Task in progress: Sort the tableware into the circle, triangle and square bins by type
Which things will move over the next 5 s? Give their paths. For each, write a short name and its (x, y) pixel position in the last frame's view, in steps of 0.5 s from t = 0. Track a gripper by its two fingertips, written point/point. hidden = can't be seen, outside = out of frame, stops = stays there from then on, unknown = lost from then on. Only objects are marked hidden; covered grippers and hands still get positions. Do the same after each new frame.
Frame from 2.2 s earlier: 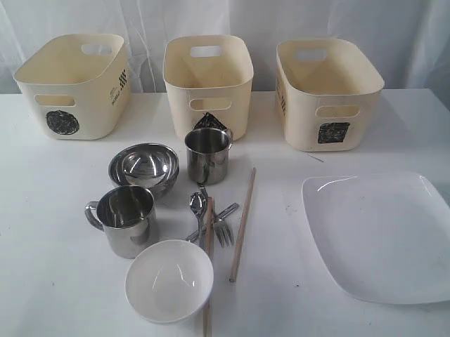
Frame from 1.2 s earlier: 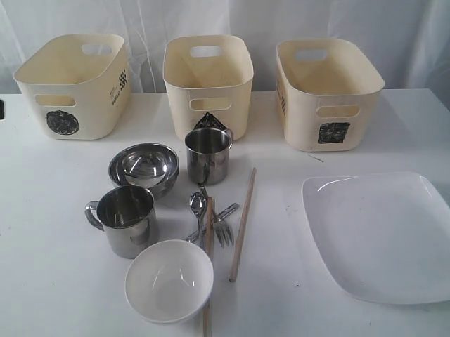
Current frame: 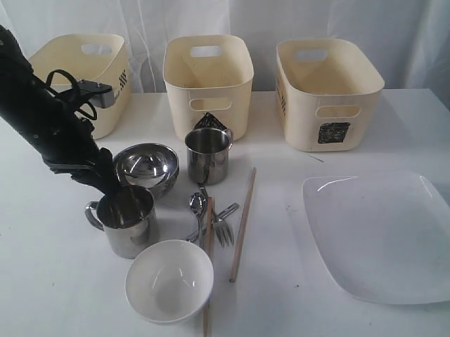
steel mug: (125, 221) (88, 167) (51, 112) (42, 61) (60, 51) (79, 79) stops
steel bowl: (143, 172) (143, 172) (143, 172) (143, 172) (143, 172) (143, 172) (143, 172) (143, 172) (141, 175) (101, 114) (48, 27)
robot's left gripper: (109, 140)/(137, 152) (114, 159)/(141, 170) (73, 115)/(77, 118) outside outside outside (85, 73)/(113, 78) (115, 109)/(145, 110) (129, 141)/(156, 143) (97, 81)/(108, 86) outside

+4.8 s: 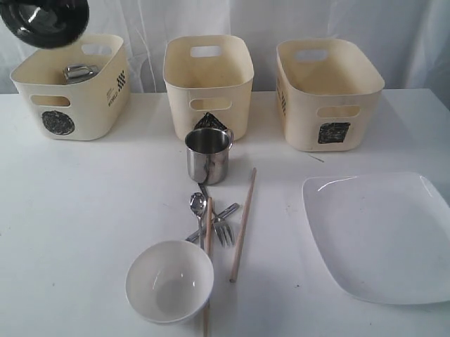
steel bowl: (45, 15) (51, 44) (55, 92) (56, 102) (56, 102) (56, 102) (56, 102) hidden hidden hidden (56, 102)
steel mug: (208, 156) (208, 156) (208, 156) (208, 156) (208, 156) (208, 156) (208, 156) (208, 157) (186, 138) (132, 88) (79, 38)
robot's left gripper: outside outside outside outside (147, 29)/(182, 31) (178, 67)/(210, 69) (192, 77)/(223, 78) (206, 93)/(237, 95) (224, 92)/(232, 92) (199, 41)/(206, 42) outside

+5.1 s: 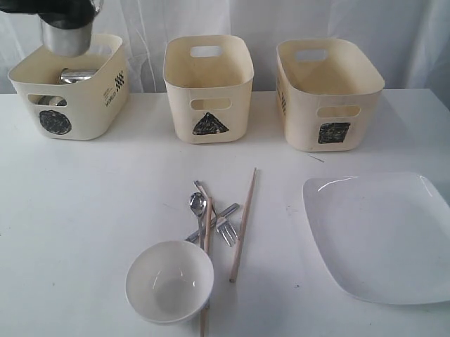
steel mug: (68, 28) (62, 57) (56, 87) hidden hidden (55, 93) (55, 93) (55, 93) hidden hidden hidden
white bowl: (169, 282) (169, 282) (169, 282) (169, 282) (169, 282) (169, 282) (169, 282) (161, 258) (128, 149) (111, 118) (93, 87)
robot's left gripper: outside outside outside (86, 92)/(115, 96) (150, 162)/(188, 178) (150, 191)/(187, 206) (160, 216)/(193, 229) (173, 226)/(179, 228) (86, 23)/(93, 26) outside outside

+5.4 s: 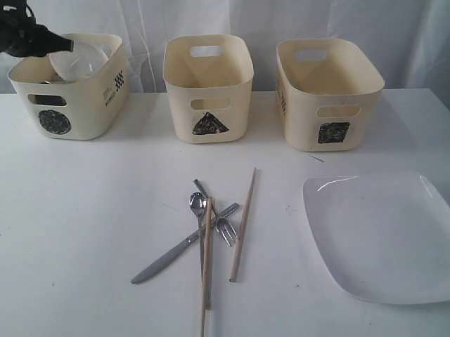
robot's right gripper: outside outside outside outside outside outside outside outside outside outside (413, 200)/(414, 200)

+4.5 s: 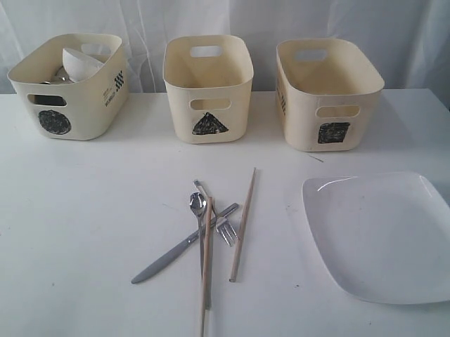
wooden chopstick: (243, 225) (243, 225) (243, 225) (243, 225) (243, 225) (242, 225) (274, 210) (254, 62) (253, 34) (227, 65) (205, 96)
robot's right gripper: outside (413, 200)/(414, 200) (288, 229)/(295, 226) (236, 253)/(275, 244) (224, 256)/(259, 253) (235, 262)/(249, 260) (278, 251)/(283, 251) (260, 108)/(265, 108) (245, 62)/(249, 63) (215, 52)/(219, 53) (212, 41)/(233, 45)

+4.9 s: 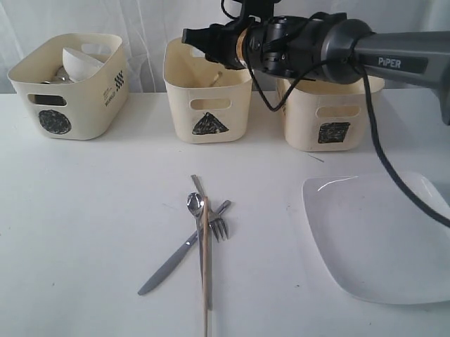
wooden chopstick: (205, 91) (205, 110) stops
wooden chopstick: (206, 269) (206, 269) (206, 269) (206, 269) (206, 268) (208, 251) (235, 132) (246, 39) (223, 40) (213, 90) (210, 107)
robot's right gripper: (207, 43)/(228, 47) (249, 89)/(274, 87) (217, 246)/(248, 235) (194, 274)/(225, 263) (184, 274)/(213, 265) (202, 270)/(206, 268) (266, 109)/(270, 110) (234, 13)/(238, 14) (220, 22)/(223, 23) (214, 26)/(228, 29) (216, 61)/(231, 61)

